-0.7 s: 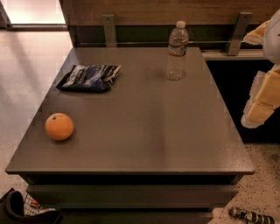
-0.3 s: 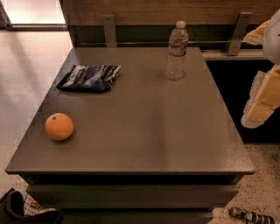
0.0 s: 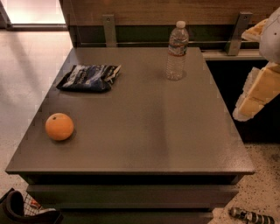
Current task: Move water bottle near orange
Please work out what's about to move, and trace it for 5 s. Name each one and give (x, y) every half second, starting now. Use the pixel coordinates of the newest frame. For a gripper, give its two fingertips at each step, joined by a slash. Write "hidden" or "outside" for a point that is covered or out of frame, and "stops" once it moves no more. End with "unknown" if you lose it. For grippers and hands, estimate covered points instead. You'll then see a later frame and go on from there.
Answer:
robot gripper with yellow fingers: (237, 117)/(242, 36) (213, 98)/(233, 32) (195, 85)/(224, 32) (184, 78)/(217, 35) (180, 79)/(214, 39) (179, 73)/(212, 38) (177, 68)/(210, 37) (173, 63)/(204, 36) (169, 60)/(195, 37) (167, 56)/(186, 40) (168, 52)/(178, 43)

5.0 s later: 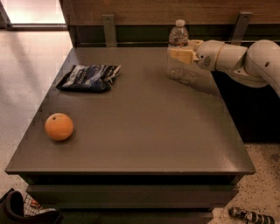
clear plastic water bottle: (177, 51) (175, 52) (172, 53) (169, 57) (155, 67) (131, 81) (110, 90) (98, 99) (93, 103) stops
robot gripper with yellow fingers: (168, 52)/(178, 43) (167, 53)/(177, 44) (164, 54)/(174, 45) (159, 59)/(170, 49) (146, 71)/(156, 59) (121, 88)/(131, 72) (100, 97)/(109, 80) (89, 106)/(97, 88) (83, 111)/(91, 91) (81, 112)/(89, 92) (80, 109)/(89, 91)

